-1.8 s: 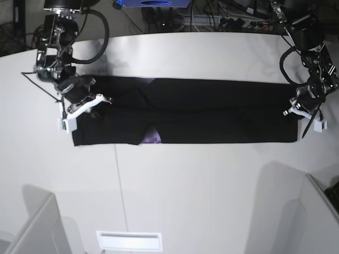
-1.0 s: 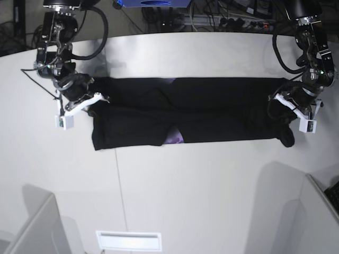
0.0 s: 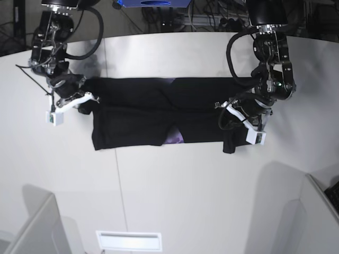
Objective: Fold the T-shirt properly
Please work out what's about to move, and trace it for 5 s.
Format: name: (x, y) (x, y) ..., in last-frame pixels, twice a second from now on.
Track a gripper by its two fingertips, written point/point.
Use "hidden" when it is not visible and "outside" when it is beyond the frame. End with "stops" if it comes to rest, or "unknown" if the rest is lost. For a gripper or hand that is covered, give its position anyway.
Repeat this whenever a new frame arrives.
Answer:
robot's left gripper: (223, 128)/(221, 127) (204, 125)/(202, 125) (202, 126)/(201, 126) (205, 127)/(198, 126) (195, 122)/(176, 121) (237, 127)/(231, 127) (297, 106)/(297, 106) (294, 108)/(294, 108) (277, 114)/(277, 114) (272, 108)/(272, 108) (243, 115)/(243, 115)
robot's right gripper: (87, 116)/(87, 116) (87, 116)/(87, 116) (87, 117)/(87, 116) (87, 117)/(87, 116) (87, 116)/(87, 116) (96, 122)/(91, 119) (95, 136)/(80, 124) (111, 125)/(96, 118) (116, 118)/(107, 115) (113, 115)/(111, 114) (109, 124)/(107, 123)

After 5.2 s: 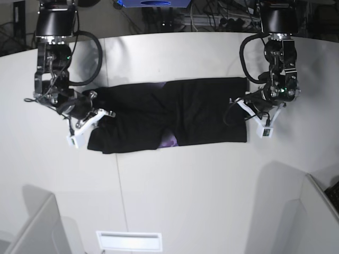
black T-shirt with orange and purple print: (169, 114) (184, 115) (199, 114) (205, 114) (209, 116) (212, 116) stops
robot's left gripper: (241, 116)/(241, 116) (252, 119)/(252, 119) (254, 116)/(254, 116) (255, 114)/(255, 114) (257, 114)/(256, 114) (257, 114)/(257, 114) (258, 114)/(258, 114) (296, 113)/(296, 113) (331, 96)/(330, 96) stops
robot's right gripper: (112, 129)/(110, 128) (147, 134)/(145, 134) (188, 141)/(186, 141) (207, 136)/(205, 137) (220, 129)/(218, 130) (229, 127)/(227, 128) (225, 128)/(222, 128) (223, 126)/(221, 127) (234, 125)/(213, 128) (252, 112)/(232, 121) (272, 114)/(252, 128)

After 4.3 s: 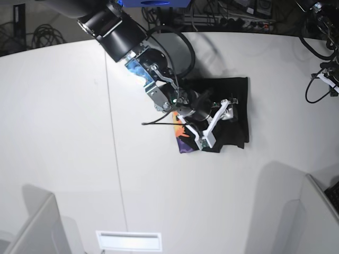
black T-shirt with orange and purple print: (211, 115) (212, 115) (213, 115) (214, 115) (214, 115) (212, 115) (212, 113) (216, 109) (210, 108) (199, 106) (182, 106)
robot's left gripper: (331, 96)/(331, 96) (330, 96)/(330, 96) (320, 99)/(320, 99) (305, 105)/(283, 103) (266, 123)/(243, 122) (239, 125)/(218, 127) (228, 118)/(223, 119) (232, 114)/(229, 114) (219, 115)/(215, 114) (204, 119)/(201, 116) (185, 124)/(182, 119)
robot's right gripper: (237, 121)/(216, 125) (263, 109)/(244, 122) (217, 142)/(207, 145) (151, 138)/(151, 138) (151, 128)/(151, 128) (147, 123)/(147, 123) (123, 127)/(123, 127) (100, 131)/(100, 131) (74, 125)/(74, 125) (62, 102)/(62, 102) (61, 93)/(61, 93)

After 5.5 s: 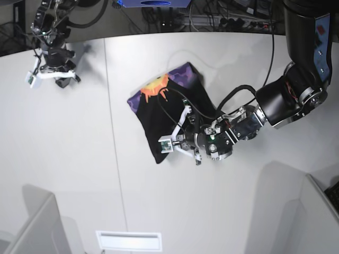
robot's left gripper: (174, 131)/(173, 126) (165, 130)/(166, 124) (161, 130)/(162, 125) (160, 132)/(162, 123) (146, 173)/(146, 144) (219, 189)/(200, 160) (278, 115)/(257, 93) (275, 32)/(257, 11) outside outside (233, 3)/outside
robot's right gripper: (61, 89)/(61, 89) (64, 91)/(64, 91) (64, 92)/(64, 92) (78, 95)/(78, 95) (78, 95)/(78, 95) (68, 97)/(68, 97) (70, 77)/(70, 77) (75, 21)/(75, 21) outside outside outside

